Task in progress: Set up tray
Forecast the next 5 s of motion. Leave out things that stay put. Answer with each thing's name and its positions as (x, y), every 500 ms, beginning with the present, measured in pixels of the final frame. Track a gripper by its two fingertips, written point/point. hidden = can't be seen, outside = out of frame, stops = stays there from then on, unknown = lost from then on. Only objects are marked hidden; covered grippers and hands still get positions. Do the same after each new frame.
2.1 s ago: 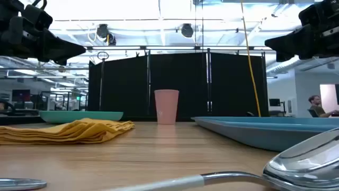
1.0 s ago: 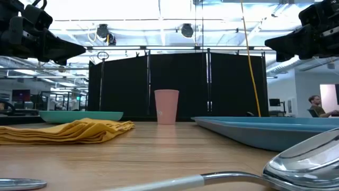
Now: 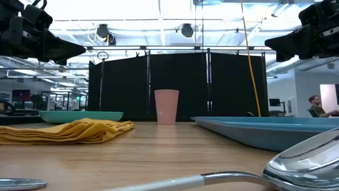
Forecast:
robot's right gripper: (267, 57)/(267, 57) (267, 57)/(267, 57) (267, 56)/(267, 56) (266, 52)/(266, 52) (273, 12)/(273, 12) (267, 21)/(267, 21) (251, 64)/(251, 64) (218, 25)/(218, 25) (164, 50)/(164, 50) (148, 75)/(148, 75) (127, 71)/(127, 70)

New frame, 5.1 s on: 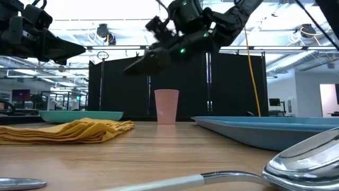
teal green plate: (81, 117) (81, 117) (81, 117) (81, 117) (81, 117) (81, 117) (81, 117) (82, 115) (84, 114) (102, 110) (115, 98)
robot's right gripper: (122, 77)/(122, 77) (113, 69)/(113, 69) (116, 82)/(118, 78) (116, 92)/(118, 87) (104, 105)/(107, 99) (104, 115)/(105, 108) (107, 114)/(109, 109) (105, 114)/(107, 109) (105, 123)/(107, 119) (107, 119)/(107, 119) (110, 113)/(110, 113)

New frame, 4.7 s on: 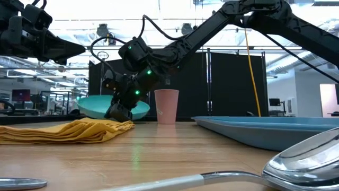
teal green plate: (113, 108) (115, 92) (117, 76) (127, 60) (139, 44) (175, 57) (211, 71) (241, 91) (271, 106) (284, 117) (291, 118)
robot's right gripper: (109, 118)/(109, 118) (109, 102)/(109, 102) (111, 82)/(111, 82) (116, 59)/(116, 59) (133, 48)/(133, 48) (163, 44)/(163, 44) (202, 65)/(202, 65) (229, 86)/(229, 86) (258, 107)/(258, 107) (280, 128)/(280, 128) (298, 137)/(298, 137)

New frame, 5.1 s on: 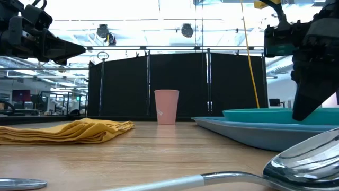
teal green plate: (292, 117) (296, 118) stops
robot's right gripper: (300, 137)/(300, 137) (306, 133)/(306, 133) (307, 132)/(306, 133) (281, 90)/(278, 96) (193, 9)/(190, 16) (130, 20)/(129, 24) (58, 13)/(59, 13) outside outside outside/(0, 35) (97, 30)/(97, 28)

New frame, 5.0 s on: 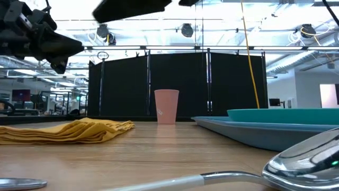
robot's left gripper: (84, 50)/(82, 47) (73, 40)/(69, 34) (48, 57)/(43, 50) (21, 45)/(12, 39) outside outside outside outside outside outside (7, 71)/(6, 70)
robot's right gripper: (97, 30)/(97, 28) (138, 18)/(138, 18) (142, 31)/(142, 30) (144, 40)/(145, 39) (144, 40)/(145, 39) (144, 40)/(145, 39) (144, 40)/(145, 40) (144, 40)/(145, 40) (143, 39)/(144, 39) (143, 39)/(144, 39) (143, 35)/(143, 34)

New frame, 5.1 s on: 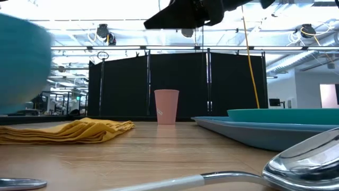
teal blue bowl: (6, 63) (74, 36) (118, 39) (162, 43) (202, 48) (235, 55) (257, 66) (263, 76) (266, 85) (271, 91) (279, 95)
robot's left gripper: (28, 64)/(28, 64) (96, 52)/(96, 52) (134, 60)/(135, 59) (162, 60)/(162, 59) (193, 68)/(193, 67) (220, 72)/(220, 72) (237, 81)/(238, 80) (237, 79)/(237, 79) (240, 95)/(241, 95) (241, 95)/(242, 95) (250, 97)/(251, 96)
robot's right gripper: (143, 29)/(144, 28) outside outside outside outside outside outside outside outside outside outside

